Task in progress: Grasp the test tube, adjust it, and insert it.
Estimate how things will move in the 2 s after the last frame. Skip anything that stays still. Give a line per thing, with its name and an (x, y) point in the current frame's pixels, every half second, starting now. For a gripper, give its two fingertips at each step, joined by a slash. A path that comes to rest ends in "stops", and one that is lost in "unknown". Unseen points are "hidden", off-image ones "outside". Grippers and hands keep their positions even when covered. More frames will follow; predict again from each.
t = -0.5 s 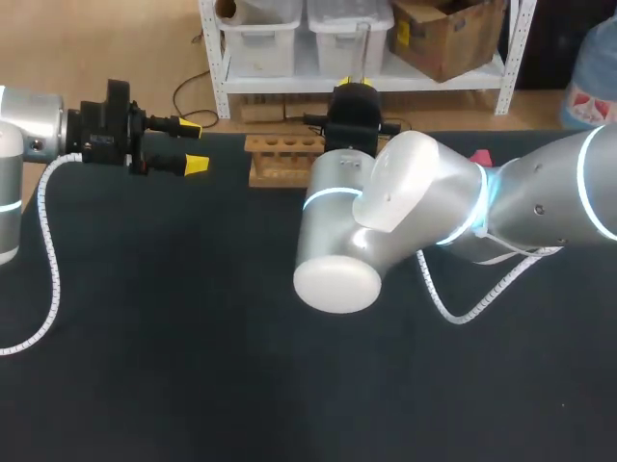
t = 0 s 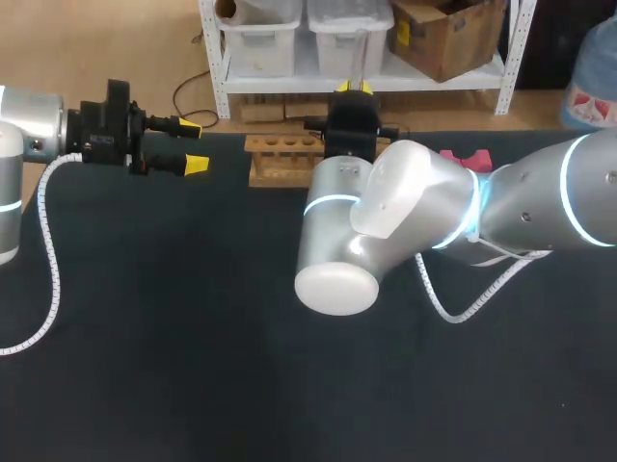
clear glass test tube: (355, 87) (354, 88) (353, 97) (351, 108) (347, 118)
right gripper: (348, 81)/(362, 82) (347, 84)/(361, 85) (345, 95)/(359, 96) (343, 106)/(358, 107) (340, 114)/(354, 115)

